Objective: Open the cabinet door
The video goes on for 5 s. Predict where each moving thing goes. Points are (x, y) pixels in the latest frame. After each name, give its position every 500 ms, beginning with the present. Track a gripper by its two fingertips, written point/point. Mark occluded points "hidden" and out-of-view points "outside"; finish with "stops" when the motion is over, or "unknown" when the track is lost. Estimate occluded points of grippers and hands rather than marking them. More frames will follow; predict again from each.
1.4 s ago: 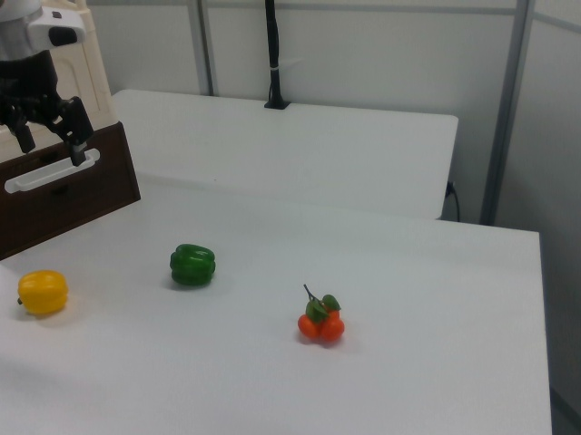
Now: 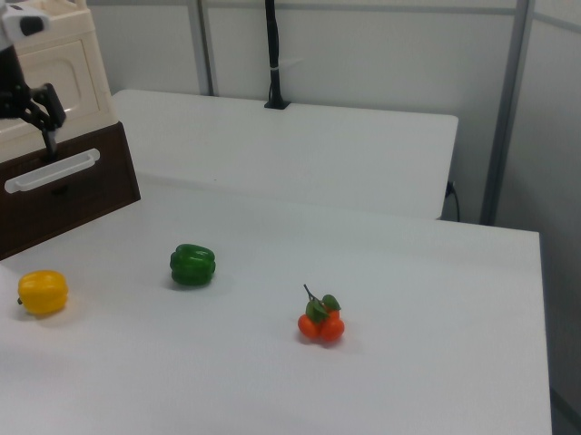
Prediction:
cream cabinet door: (40, 91) (40, 91) (40, 91) (40, 91) (40, 91) (40, 91) (40, 91) (40, 93) (41, 94) (52, 97) (63, 99)
gripper: (52, 152)/outside (23, 136)/outside outside outside outside outside outside outside outside outside (23, 115)/(19, 115)

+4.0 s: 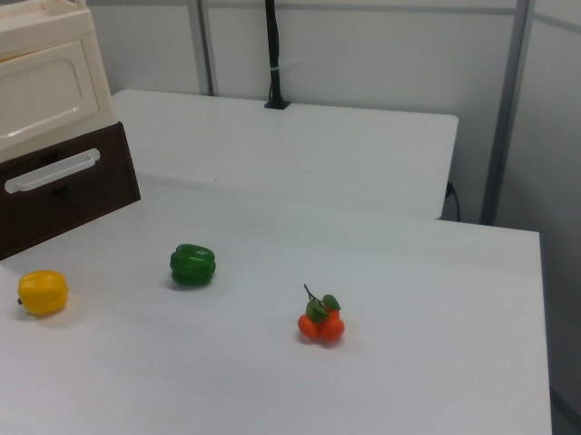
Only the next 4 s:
cream cabinet door: (40, 94) (51, 97) (62, 99) (75, 100) (96, 98) (104, 97) (108, 95) stops
gripper: outside outside (20, 114)/(15, 115) (65, 116)/(64, 116) (106, 108)/(105, 108) (141, 98)/(135, 99) (175, 105)/(131, 112) (104, 154)/(51, 141) (64, 158)/(16, 140)

